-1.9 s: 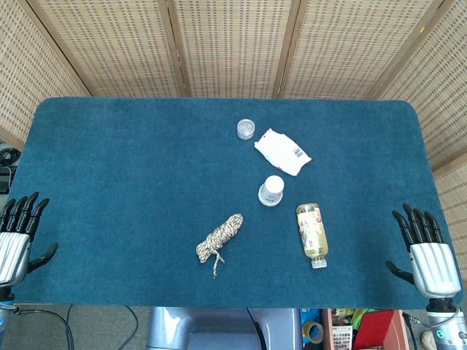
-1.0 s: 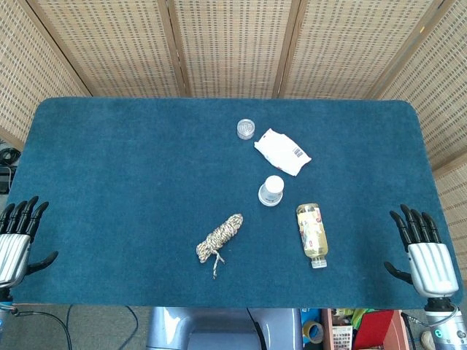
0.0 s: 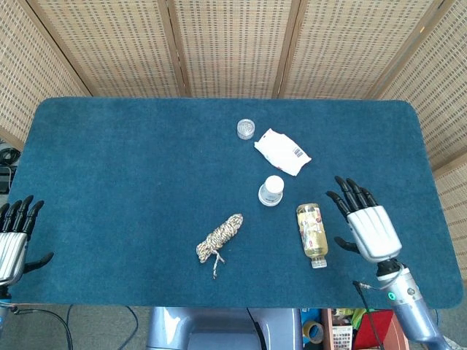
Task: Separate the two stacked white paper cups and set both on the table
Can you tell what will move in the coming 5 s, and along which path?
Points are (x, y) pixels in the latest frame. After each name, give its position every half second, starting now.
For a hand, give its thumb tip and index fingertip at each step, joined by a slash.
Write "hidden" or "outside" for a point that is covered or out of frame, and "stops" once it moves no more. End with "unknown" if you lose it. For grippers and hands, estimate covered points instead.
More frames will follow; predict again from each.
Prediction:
white paper cup with blue print: (271, 190) (271, 190) (271, 190) (271, 190) (271, 190) (270, 191) (267, 188) (257, 183) (243, 183) (235, 176) (229, 174)
white paper cup with blue flower: (271, 192) (271, 192) (271, 192) (271, 192) (271, 192) (268, 192) (265, 189) (253, 183) (237, 183) (229, 176) (223, 174)
left robot hand: (53, 253)/(43, 201) (50, 252)/(41, 200) (50, 250)/(41, 199) (54, 252)/(47, 200) (58, 253)/(54, 202) (61, 253)/(58, 202) (64, 252)/(61, 202) (69, 253)/(66, 202) (75, 252)/(72, 201) (96, 241)/(83, 190) (135, 220)/(125, 174)
right robot hand: (335, 238)/(326, 192) (279, 222)/(263, 182) (279, 208)/(266, 170) (284, 205)/(270, 168) (282, 204)/(269, 168) (278, 202)/(269, 172) (274, 200)/(271, 174) (263, 196)/(266, 171) (249, 197)/(255, 170) (240, 190)/(247, 164) (234, 187)/(242, 162)

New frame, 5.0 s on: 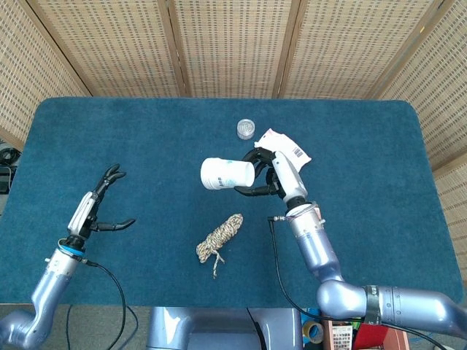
white paper cup with blue print: (229, 174) (231, 176) (227, 184) (229, 186) (229, 187) (228, 186) (228, 188) stops
white paper cup with blue flower: (223, 174) (225, 176) (221, 184) (223, 186) (223, 187) (222, 187) (223, 188) stops
left robot hand: (135, 220)/(125, 174) (159, 216)/(165, 174) (166, 218)/(172, 187) (182, 217)/(186, 193) (184, 218)/(187, 195) (186, 218)/(189, 195) (194, 216)/(196, 195) (200, 211)/(201, 194) (205, 210)/(205, 192) (210, 210)/(207, 191) (215, 211)/(210, 191)
right robot hand: (234, 187)/(242, 162) (236, 190)/(242, 164) (233, 196)/(239, 170) (235, 197)/(240, 171) (235, 199)/(240, 172) (234, 198)/(239, 171) (235, 199)/(239, 172) stops

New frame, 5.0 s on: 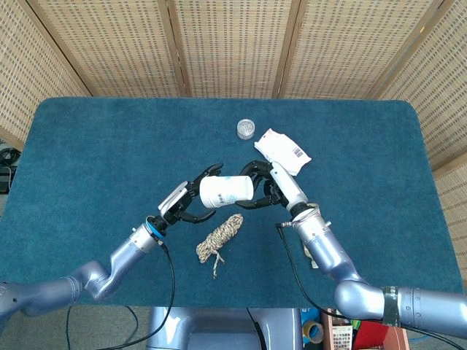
white paper cup with blue print: (228, 190) (228, 191) (229, 190) (233, 189) (241, 185) (254, 180) (276, 178) (307, 183) (325, 195) (327, 196) (322, 190)
white paper cup with blue flower: (223, 191) (223, 192) (223, 191) (218, 189) (207, 188) (195, 186) (176, 184) (152, 190) (127, 202) (167, 160) (221, 144)
left robot hand: (215, 211)/(210, 191) (217, 209)/(211, 191) (217, 206)/(212, 191) (211, 206)/(207, 191) (206, 205)/(199, 192) (193, 204)/(186, 191) (174, 200)/(167, 188) (151, 205)/(143, 193) (128, 216)/(123, 206) (123, 221)/(119, 173) (104, 238)/(101, 188)
right robot hand: (236, 202)/(239, 175) (236, 203)/(239, 176) (236, 203)/(240, 176) (239, 203)/(244, 175) (246, 198)/(251, 172) (260, 193)/(265, 168) (281, 191)/(288, 168) (311, 197)/(316, 174) (328, 209)/(333, 186) (335, 212)/(339, 168) (349, 225)/(350, 180)

